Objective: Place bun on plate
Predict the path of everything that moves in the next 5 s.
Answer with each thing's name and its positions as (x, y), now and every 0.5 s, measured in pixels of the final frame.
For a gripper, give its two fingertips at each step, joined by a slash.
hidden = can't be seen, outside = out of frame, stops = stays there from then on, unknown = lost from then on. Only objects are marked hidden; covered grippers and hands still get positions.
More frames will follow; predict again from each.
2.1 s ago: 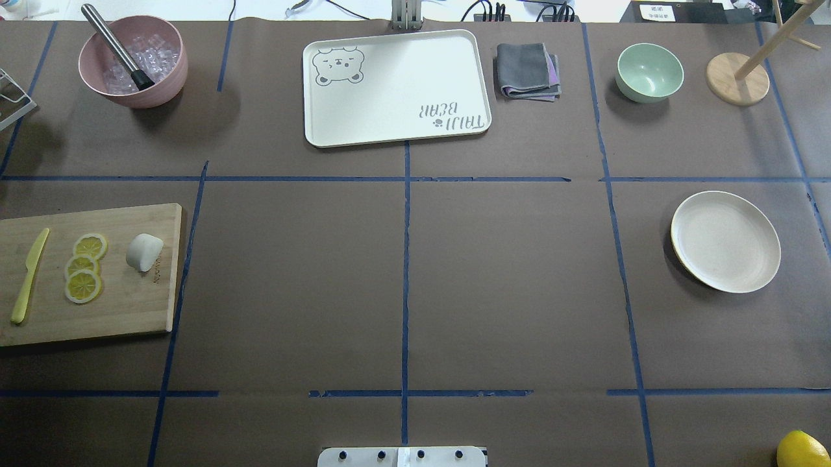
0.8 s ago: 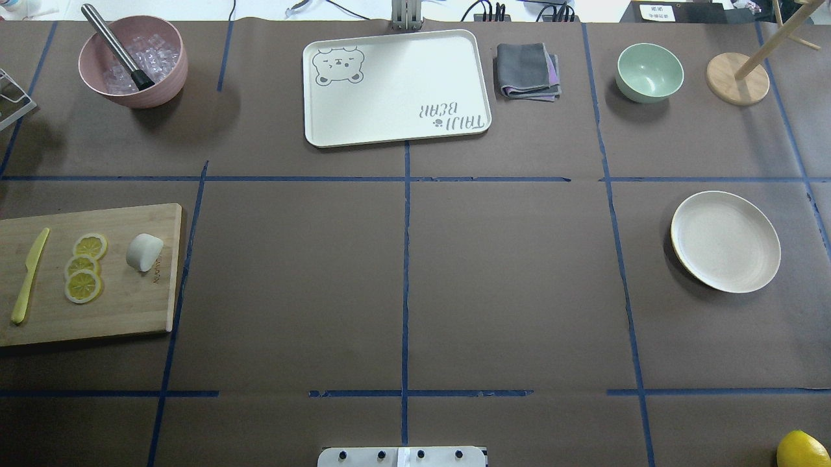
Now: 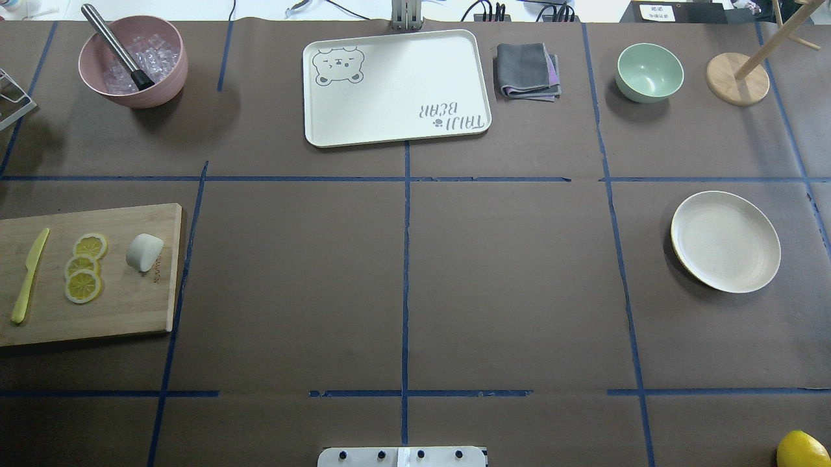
round cream plate: (726, 241) (726, 241) (726, 241) (726, 241) (726, 241) (726, 241) (726, 241) (675, 229) (616, 215) (558, 201) (462, 217)
robot's right gripper: outside outside (785, 222)/(830, 224) (764, 237)/(807, 240) (760, 241)/(802, 243) (762, 243)/(788, 245) (762, 244)/(784, 245) (765, 241)/(768, 241) (728, 215)/(730, 216) (621, 204)/(623, 205) (504, 229)/(506, 230)

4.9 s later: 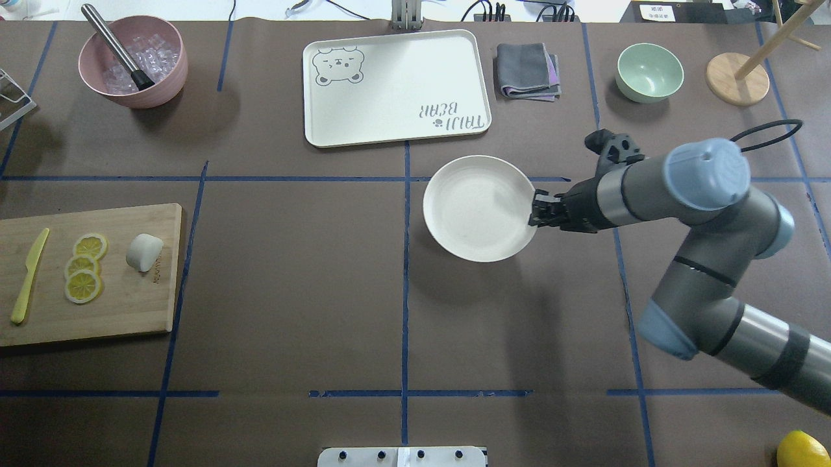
round cream plate: (480, 208) (420, 242) (409, 259) stops
robot's left gripper: outside outside outside outside outside outside (44, 242)/(97, 243) (97, 248)/(146, 248) (115, 245)/(163, 245) (121, 253)/(169, 255) (122, 256)/(167, 257)
robot's right gripper: (531, 221)/(532, 222) (469, 256)/(471, 257) (459, 269)/(462, 270) (449, 260)/(472, 268) (475, 230)/(523, 245) (550, 196)/(606, 197) (636, 167)/(693, 159) (712, 161)/(768, 148) (728, 159)/(784, 146) (732, 156)/(789, 143) (733, 154)/(790, 142)

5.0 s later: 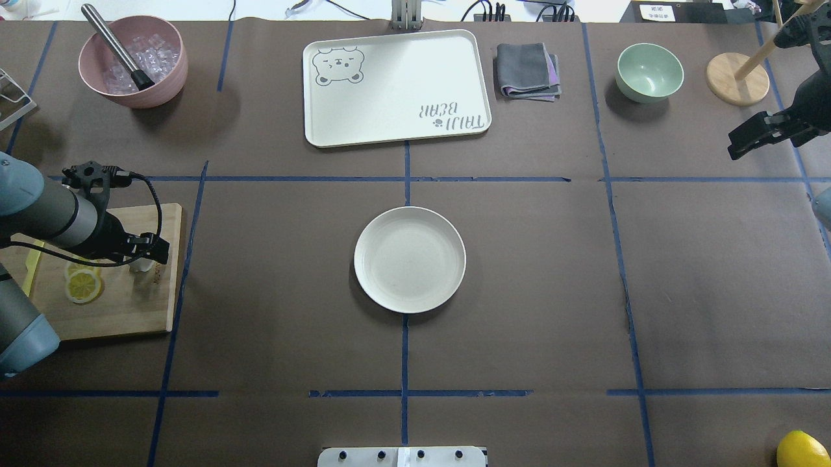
white bun: (144, 252) (146, 252) (148, 252) (152, 246) (192, 235) (284, 236) (386, 248) (395, 252) (404, 255) stops
robot's left gripper: (122, 256)/(167, 257) (132, 258)/(161, 259) (138, 258)/(157, 258) (143, 252)/(159, 253) (172, 236)/(187, 235) (287, 247)/(303, 245) (387, 254)/(402, 251) (403, 256)/(417, 253) (402, 261)/(417, 259) (396, 266)/(420, 263) (385, 254)/(427, 247)
robot's right gripper: (733, 154)/(790, 142) (734, 154)/(791, 142) (734, 153)/(791, 141) (734, 153)/(792, 141) (748, 153)/(806, 142) (791, 157)/outside outside outside outside stops

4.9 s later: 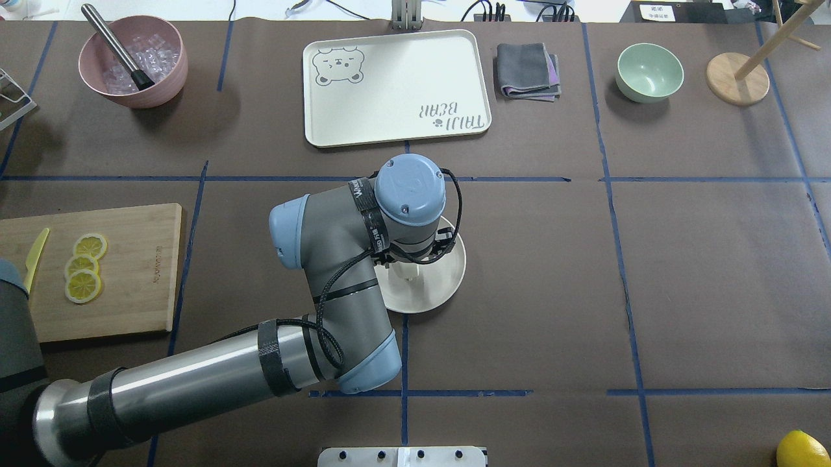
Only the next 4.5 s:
robot's left gripper: (390, 261)/(426, 255) (344, 217)/(397, 211) (216, 170)/(277, 173) (58, 129)/(121, 140) outside outside outside outside outside outside

